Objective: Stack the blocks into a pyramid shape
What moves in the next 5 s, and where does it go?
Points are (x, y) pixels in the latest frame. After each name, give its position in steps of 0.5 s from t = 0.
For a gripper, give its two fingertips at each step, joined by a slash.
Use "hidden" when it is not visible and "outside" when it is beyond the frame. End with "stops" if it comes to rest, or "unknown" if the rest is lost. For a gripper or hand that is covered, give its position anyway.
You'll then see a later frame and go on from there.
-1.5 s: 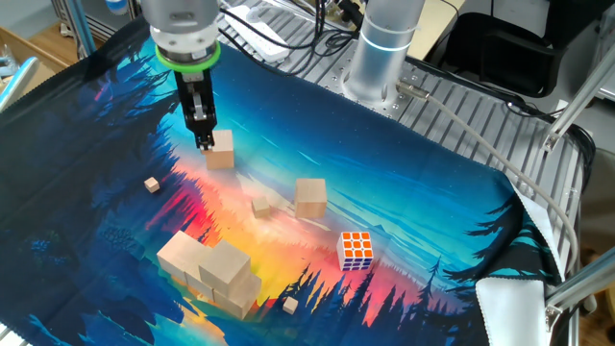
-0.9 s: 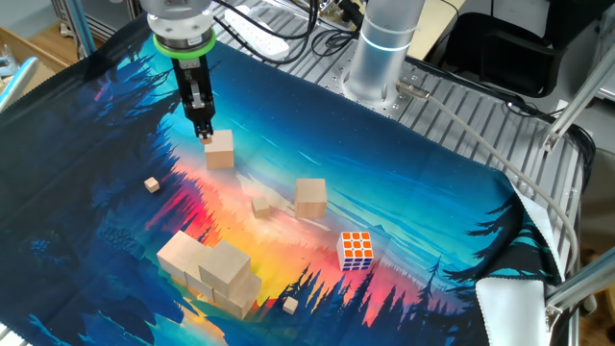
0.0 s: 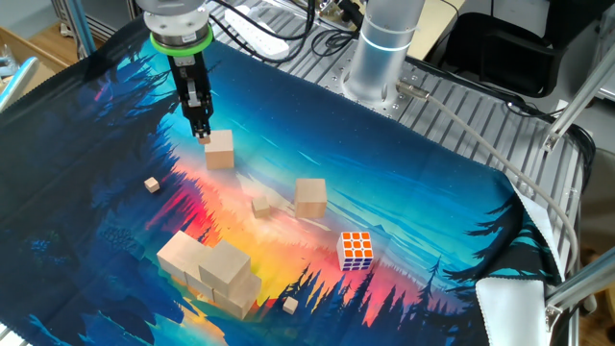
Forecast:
gripper: (204, 140)/(203, 109) (205, 139)/(204, 108) (211, 136)/(210, 106) (208, 137)/(207, 101) (211, 140)/(210, 112) (212, 146)/(213, 114) (214, 149)/(215, 117) (213, 155)/(215, 124) (214, 155)/(217, 124) (214, 158)/(217, 127) (219, 158)/(219, 128)

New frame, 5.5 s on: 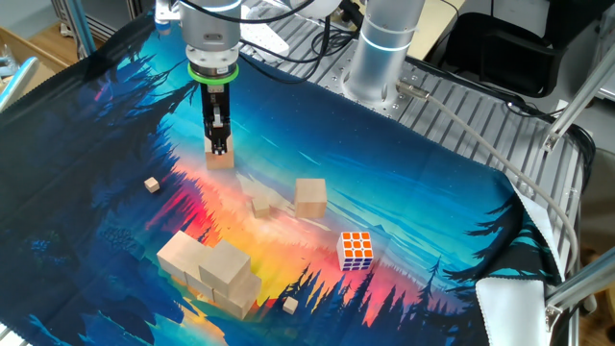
large wooden cube: (219, 150) (219, 151) (219, 152) (216, 153) (207, 154) (196, 154) (200, 152) (203, 153) (204, 150) (203, 148) (206, 152)
gripper: (221, 158)/(218, 133) (220, 156)/(218, 137) (220, 156)/(220, 137) (214, 161)/(218, 141) (197, 162)/(207, 139) (181, 160)/(195, 137) (188, 157)/(204, 135) (193, 158)/(209, 136) (192, 154)/(206, 131) (193, 154)/(205, 131) (196, 157)/(206, 134)

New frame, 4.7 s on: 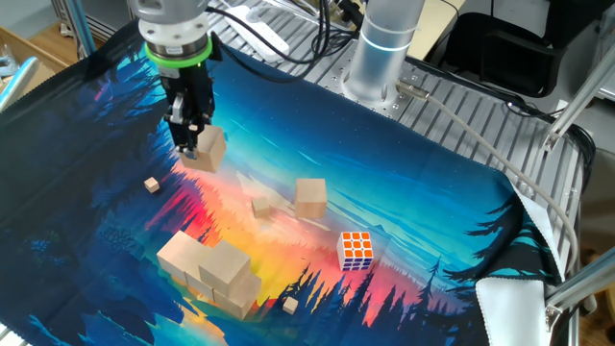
large wooden cube: (203, 148) (208, 155) (213, 169) (205, 189) (200, 204) (198, 217) (196, 225) (194, 233) stops
gripper: (194, 154)/(205, 131) (201, 164)/(211, 142) (200, 182)/(215, 159) (190, 203)/(207, 179) (185, 219)/(203, 195) (182, 229)/(202, 205) (181, 235)/(201, 211) stops

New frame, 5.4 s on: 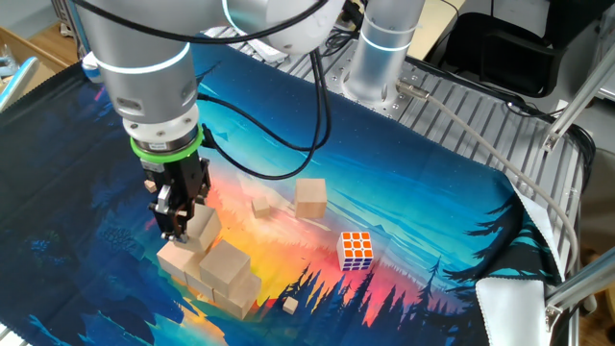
large wooden cube: (197, 229) (193, 236) (190, 242) (188, 247) (187, 249) (188, 249) (189, 249) stops
gripper: (183, 238)/(198, 212) (177, 243)/(195, 217) (174, 246)/(197, 223) (171, 258)/(195, 235) (173, 255)/(197, 232) (173, 257)/(196, 234) (175, 256)/(199, 233) stops

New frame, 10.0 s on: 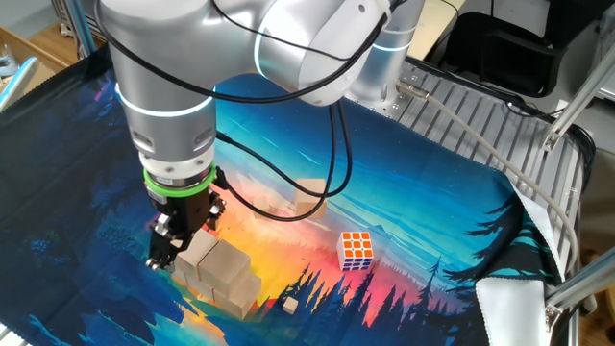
gripper: (173, 266)/(208, 232) (167, 265)/(209, 224) (173, 252)/(212, 209) (205, 233)/(227, 193) (261, 206)/(268, 168) (292, 192)/(292, 163) (297, 194)/(299, 164) (296, 197)/(298, 166) (296, 195)/(298, 165) (296, 196)/(298, 165) (287, 204)/(291, 169)

